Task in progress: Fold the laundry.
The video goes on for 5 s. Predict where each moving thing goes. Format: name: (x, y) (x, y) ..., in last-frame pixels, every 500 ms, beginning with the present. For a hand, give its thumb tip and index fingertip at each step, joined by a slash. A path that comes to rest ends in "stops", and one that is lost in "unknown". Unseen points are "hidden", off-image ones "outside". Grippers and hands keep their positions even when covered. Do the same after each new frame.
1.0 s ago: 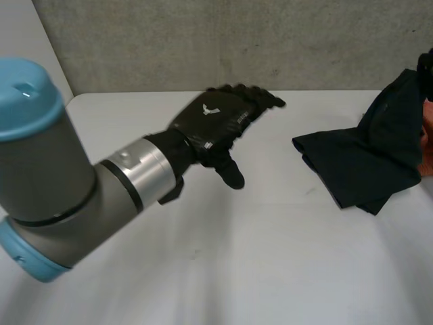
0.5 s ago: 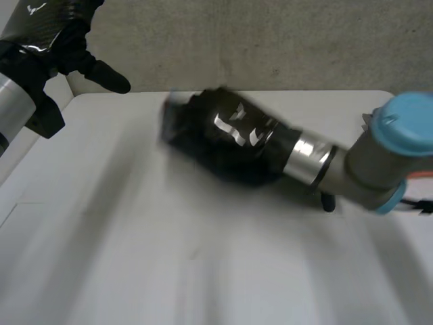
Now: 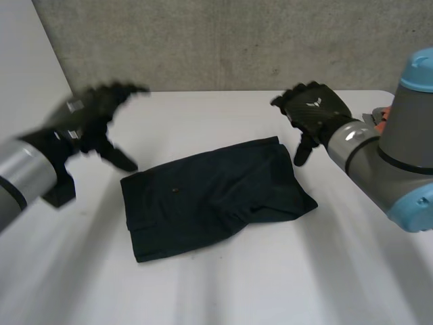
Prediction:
dark shorts: (210, 196) (210, 196) (193, 175) (191, 175) (191, 175) (165, 116) (206, 209) (215, 234) (210, 229) (213, 58) (215, 173)
left robot hand: (134, 168)/(147, 90) (144, 231)/(158, 194) (161, 96)/(174, 69) (158, 150)/(176, 97) (133, 151)/(142, 127) (196, 109)/(204, 90) (200, 185)/(241, 129) (147, 188)/(166, 146) (144, 201)/(154, 188) (124, 15)/(135, 1) (160, 257)/(179, 211)
right robot hand: (298, 162)/(273, 103) (309, 198)/(282, 138) (327, 182)/(304, 119) (337, 186)/(315, 127) (330, 205)/(305, 148) (341, 197)/(317, 140) (336, 178)/(311, 119) (275, 210)/(251, 166) (257, 179)/(244, 162) (298, 0)/(288, 0) (295, 217)/(277, 191)

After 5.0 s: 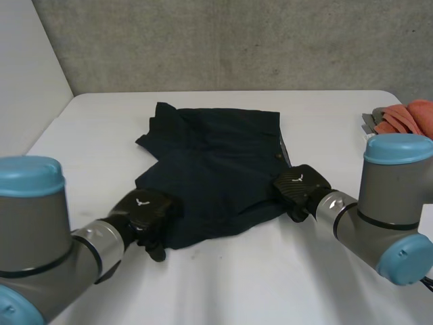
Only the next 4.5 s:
dark shorts: (215, 173) (219, 180) (223, 187) (225, 198) (225, 198) (225, 198) (229, 207) (228, 234) (220, 229) (216, 177)
left robot hand: (160, 257)/(179, 211) (156, 252)/(172, 219) (152, 246)/(165, 227) (148, 256)/(165, 217) (150, 256)/(170, 232) (147, 265)/(167, 237) (141, 291)/(162, 264) (142, 271)/(166, 242) (139, 247)/(157, 223) (135, 127)/(147, 116)
right robot hand: (295, 217)/(277, 191) (304, 229)/(284, 204) (313, 240)/(291, 218) (310, 234)/(288, 209) (311, 232)/(290, 207) (311, 232)/(290, 207) (335, 271)/(303, 249) (332, 257)/(295, 213) (340, 316)/(295, 252) (294, 132)/(276, 112)

